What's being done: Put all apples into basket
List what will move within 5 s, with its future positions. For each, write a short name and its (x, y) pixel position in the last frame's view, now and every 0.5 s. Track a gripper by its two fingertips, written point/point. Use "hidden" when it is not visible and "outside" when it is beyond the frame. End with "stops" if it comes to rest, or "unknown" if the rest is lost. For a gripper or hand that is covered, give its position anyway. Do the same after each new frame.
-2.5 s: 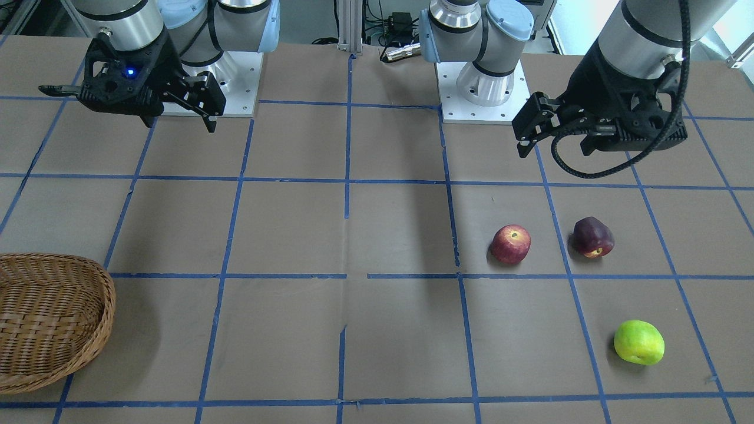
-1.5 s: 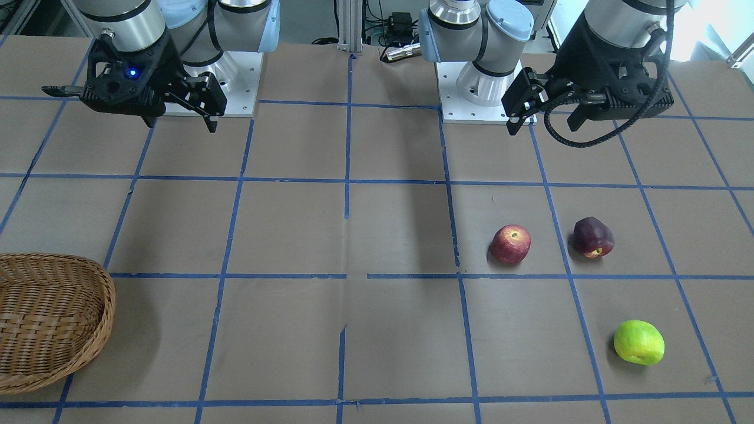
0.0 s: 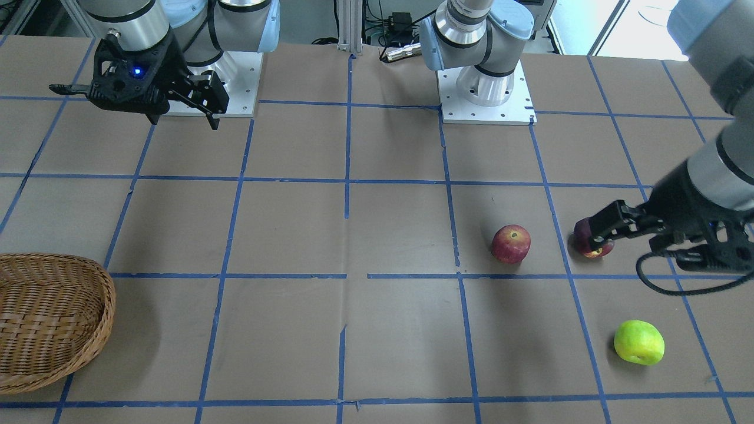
green apple: (639, 343) (639, 343) (639, 343) (640, 342) (644, 339) (648, 336) (589, 321) (475, 297) (360, 272) (338, 267) (338, 267)
robot's left gripper: (651, 248)/(595, 245) (724, 317)/(668, 308) (710, 343)/(660, 333) (678, 341)/(633, 328) (665, 348)/(622, 335) (659, 343)/(621, 333) (619, 316)/(578, 315) (474, 284)/(429, 288) (374, 277)/(332, 280) (363, 257)/(325, 258) (372, 259)/(328, 260)
robot's right gripper: (215, 127)/(161, 122) (215, 127)/(160, 122) (215, 127)/(160, 122) (214, 130)/(158, 125) (214, 130)/(158, 126) (213, 130)/(158, 126) (214, 130)/(158, 125) (213, 131)/(158, 126) (214, 131)/(159, 127) (221, 141)/(169, 137) (223, 150)/(171, 146)

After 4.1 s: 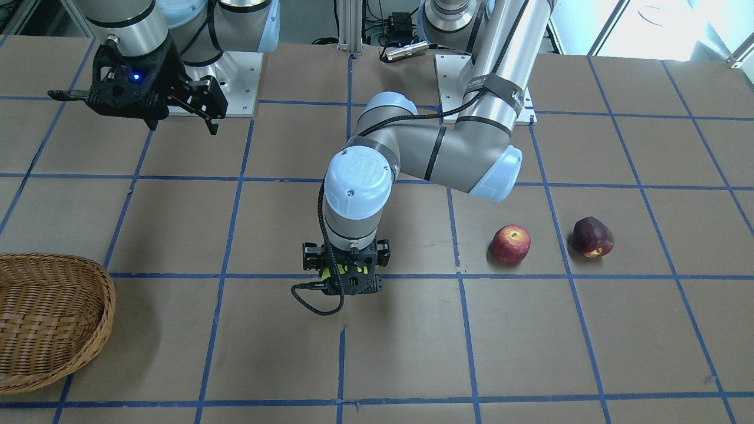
green apple: (338, 267) (338, 267) (338, 267) (338, 267) (338, 267) (338, 267) (338, 267) (333, 266) (306, 258) (278, 250) hidden
robot's left gripper: (367, 272)/(326, 274) (362, 258)/(325, 259) (386, 260)/(341, 264) (472, 240)/(419, 246) (554, 180)/(494, 184) (583, 180)/(525, 187) (597, 220)/(540, 222) (640, 253)/(589, 254) (651, 278)/(606, 277) (646, 280)/(603, 275) (623, 248)/(584, 243)
robot's right gripper: (214, 132)/(159, 128) (222, 144)/(170, 140) (223, 153)/(171, 148) (244, 179)/(194, 176) (307, 223)/(259, 221) (350, 247)/(305, 246) (355, 263)/(312, 260) (357, 271)/(316, 267) (354, 271)/(317, 268) (326, 259)/(285, 253) (199, 255)/(152, 243)

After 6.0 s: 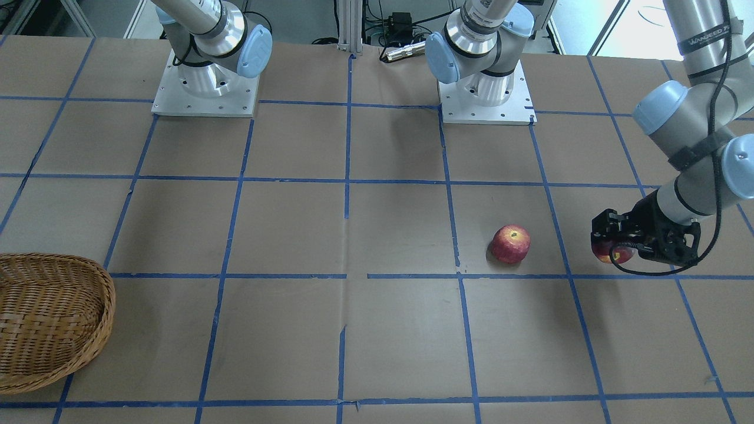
dark purple apple: (611, 245) (485, 250) (367, 256) (349, 271) (356, 297) (368, 323) (379, 350) (376, 358) (373, 366) stops
red apple: (511, 245) (511, 245) (511, 245) (511, 245) (511, 245) (511, 245) (511, 245) (511, 245) (510, 245) (500, 241) (490, 237)
robot's left gripper: (622, 244)/(589, 238) (502, 237)/(466, 239) (382, 250)/(346, 249) (366, 268)/(331, 266) (398, 278)/(352, 278) (526, 272)/(480, 274) (557, 246)/(515, 249) (536, 240)/(498, 243) (526, 237)/(490, 239) (530, 240)/(499, 241) (513, 231)/(481, 231)
robot's right gripper: outside outside outside outside (40, 268)/outside (138, 253)/(79, 257) (221, 259)/(164, 258) (274, 294)/(219, 293) (336, 329)/(284, 324) (373, 353)/(323, 349) (392, 365)/(345, 360)

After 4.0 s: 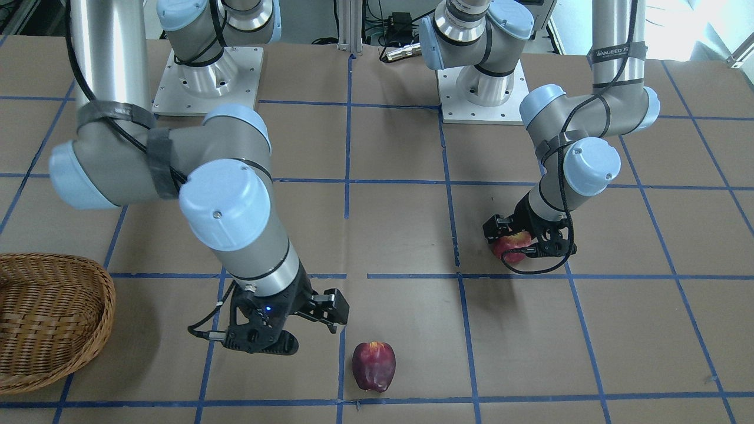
dark purple apple: (373, 366) (373, 368) (373, 370) (357, 377) (327, 387) (299, 397) hidden hidden hidden hidden (0, 314)
red apple: (511, 245) (501, 241) (491, 237) (470, 236) (440, 236) (410, 236) (381, 243) (352, 250) (333, 254) stops
robot's left gripper: (526, 237)/(490, 240) (530, 240)/(499, 241) (515, 232)/(484, 232) (490, 227)/(457, 228) (462, 226)/(429, 228) (420, 226)/(387, 229) (372, 233)/(340, 235) (368, 240)/(327, 240) (440, 232)/(393, 232) (512, 176)/(461, 175) (552, 123)/(496, 125)
robot's right gripper: (332, 326)/(280, 322) (371, 351)/(322, 347) (390, 365)/(343, 360) (394, 365)/(349, 359) (394, 367)/(355, 361) (316, 393)/(274, 381) (188, 382)/(141, 370) (59, 348)/(6, 339) outside (3, 320)/outside (17, 309)/outside

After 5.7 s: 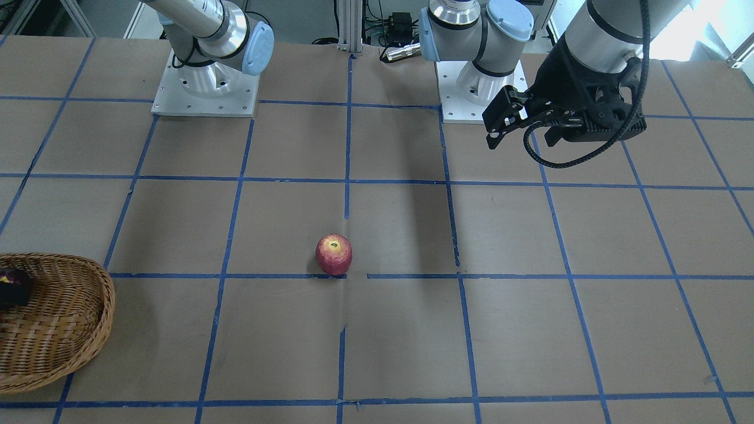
red apple: (333, 254) (333, 254) (333, 254) hidden hidden hidden hidden hidden (216, 300) (183, 307) (123, 318)
robot's left gripper: (547, 142)/(493, 144) (562, 138)/(508, 144) (569, 140)/(514, 146) (561, 146)/(506, 151) (558, 145)/(504, 149) stops
robot's right gripper: (24, 301)/outside (120, 298)/(63, 296) (273, 290)/(221, 283) (336, 282)/(288, 276) (353, 275)/(309, 271) (356, 263)/(313, 259) (353, 256)/(313, 252) (347, 261)/(314, 258) (298, 288)/(259, 281) (159, 317)/(113, 310) (62, 326)/(13, 326)

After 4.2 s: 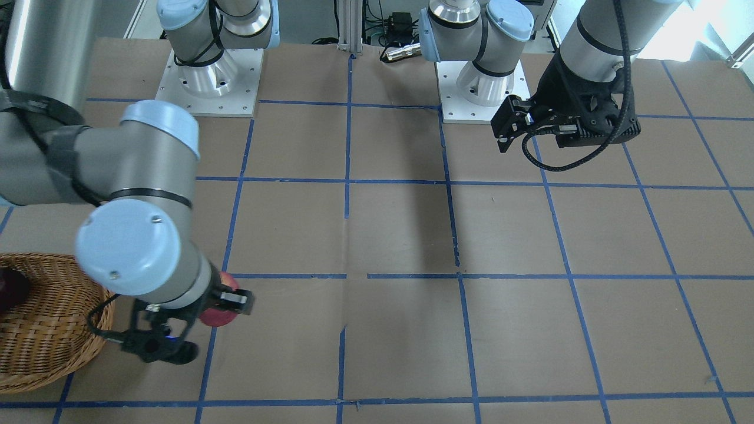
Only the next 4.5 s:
red apple: (216, 300) (155, 312) (95, 324) (35, 336) (32, 341) (30, 346) stops
robot's right gripper: (240, 304)/(198, 294) (101, 324)/(53, 321) (47, 323)/outside (42, 325)/outside (37, 306)/outside (47, 222)/outside (162, 168)/(97, 160) (199, 155)/(140, 147) (196, 154)/(136, 147) (195, 153)/(134, 145)

